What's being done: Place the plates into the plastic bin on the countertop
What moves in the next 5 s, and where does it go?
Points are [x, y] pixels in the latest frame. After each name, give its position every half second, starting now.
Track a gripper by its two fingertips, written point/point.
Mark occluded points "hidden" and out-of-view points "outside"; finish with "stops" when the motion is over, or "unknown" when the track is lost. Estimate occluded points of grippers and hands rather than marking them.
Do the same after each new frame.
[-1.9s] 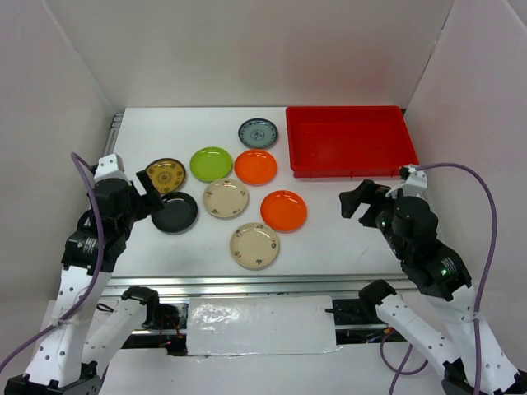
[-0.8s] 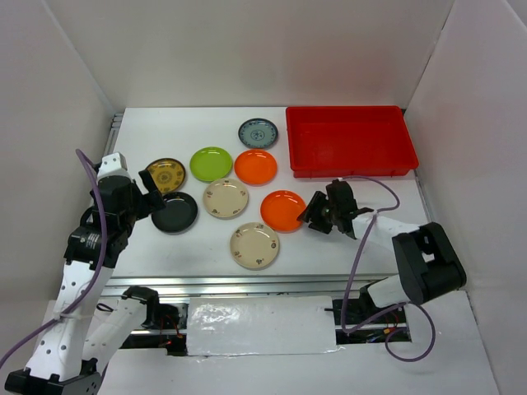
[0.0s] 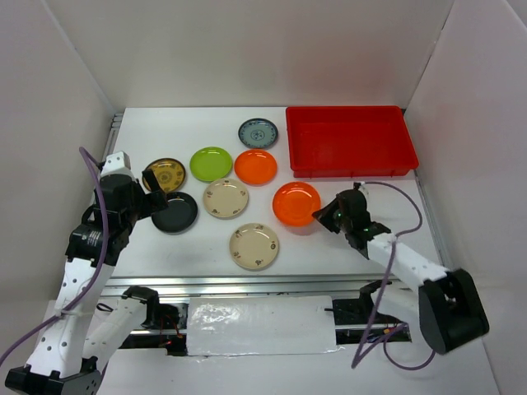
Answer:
orange plate: [296, 204] [324, 143] [331, 127] [329, 138] [329, 138] [329, 138] [329, 138] [329, 138] hidden hidden hidden
cream floral plate: [254, 246] [254, 246] [254, 246] [254, 246] [254, 246] [250, 247] [256, 213] [312, 128] [324, 132] [330, 137] [330, 137]
robot's left gripper: [134, 202]/[164, 192] [137, 202]/[166, 192] [143, 201]/[172, 193] [149, 201]/[177, 195] [153, 201]/[181, 195] [151, 201]/[180, 195] [151, 201]/[179, 195] [149, 201]/[178, 194] [150, 201]/[179, 195] [139, 203]/[168, 194] [130, 205]/[158, 193]
robot's right gripper: [315, 214]/[315, 214] [343, 156]/[343, 156] [346, 137]/[346, 137] [332, 129]/[346, 147] [281, 167]/[304, 173] [263, 237]/[282, 239] [274, 237]/[274, 237] [333, 133]/[333, 133] [343, 137]/[354, 149] [283, 120]/[307, 130] [241, 207]/[262, 215]

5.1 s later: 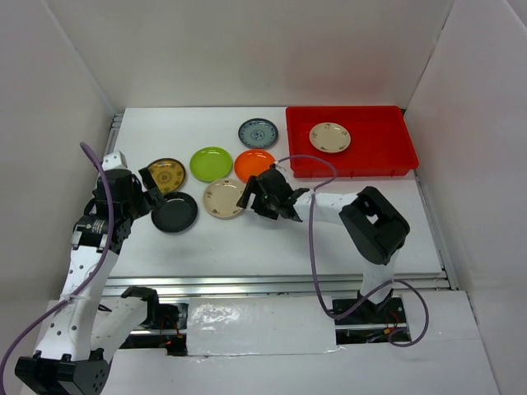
cream floral plate: [226, 198] [226, 199] [226, 200] [253, 174] [321, 137] [332, 133] stops
black plate: [175, 212] [175, 212] [175, 212] [175, 212] [175, 212] [175, 212] [175, 212] [175, 212] [174, 212] [174, 214] [259, 146]
robot's left gripper: [131, 205]/[159, 193] [133, 205]/[161, 193] [133, 205]/[161, 193] [133, 205]/[161, 193] [136, 205]/[164, 194] [138, 205]/[166, 194] [126, 220]/[148, 199] [123, 225]/[145, 204] [122, 221]/[144, 201] [119, 218]/[142, 198] [125, 203]/[142, 180]
robot's right gripper: [239, 204]/[259, 212] [244, 199]/[250, 202] [245, 200]/[245, 200] [283, 159]/[283, 159] [353, 138]/[353, 138] [339, 129]/[354, 148] [228, 173]/[249, 177] [193, 202]/[210, 205] [192, 207]/[203, 209] [196, 215]/[196, 215] [258, 161]/[258, 161]

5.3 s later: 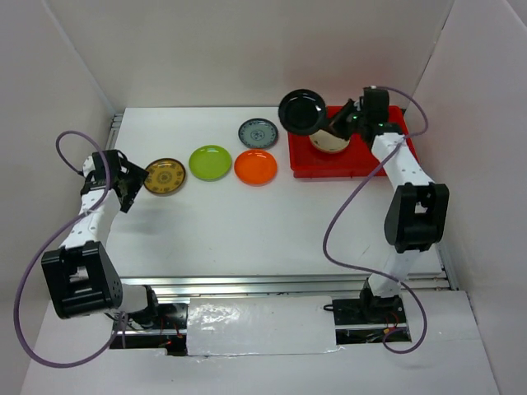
black plate: [302, 112] [330, 124] [333, 131] [330, 135] [330, 135] [330, 135] [330, 135] [330, 135] [330, 135] hidden hidden
yellow patterned plate: [164, 176] [164, 176] [164, 176] [166, 177] [183, 176] [208, 175] [254, 158] [311, 132] [331, 129] [331, 136] [331, 136]
robot's left gripper: [132, 200]/[145, 177] [145, 200]/[156, 178] [147, 200]/[158, 180] [155, 193]/[155, 192] [144, 187]/[144, 187] [194, 181]/[194, 181] [199, 174]/[217, 162] [194, 179]/[213, 165] [193, 180]/[213, 167] [192, 182]/[210, 170] [198, 175]/[198, 174]
robot's right gripper: [319, 126]/[319, 126] [350, 137]/[350, 137] [329, 126]/[341, 145] [307, 128]/[319, 142] [248, 151]/[265, 157] [227, 169]/[246, 174] [252, 169]/[252, 169] [347, 126]/[347, 126] [335, 127]/[345, 146] [335, 102]/[350, 121] [305, 135]/[322, 149]

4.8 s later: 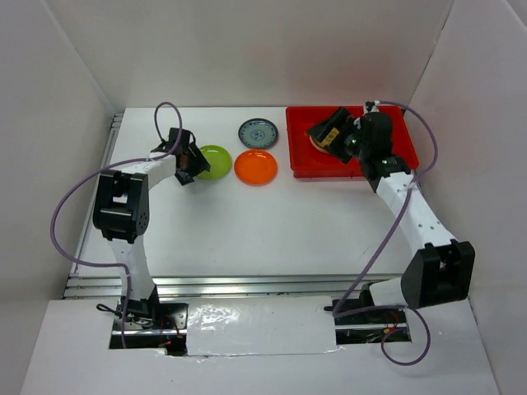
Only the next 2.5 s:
green plate: [210, 162] [214, 165] [205, 172] [209, 176] [214, 170] [217, 171]
robot's left gripper: [193, 180]/[207, 170] [196, 177]/[196, 176] [184, 171]/[184, 171] [187, 175]/[187, 175] [191, 170]/[192, 169] [190, 173]/[200, 166]
robot's right gripper: [309, 130]/[326, 146] [309, 133]/[326, 145] [280, 152]/[298, 162] [235, 167]/[252, 175] [229, 169]/[241, 177] [242, 173]/[242, 173]

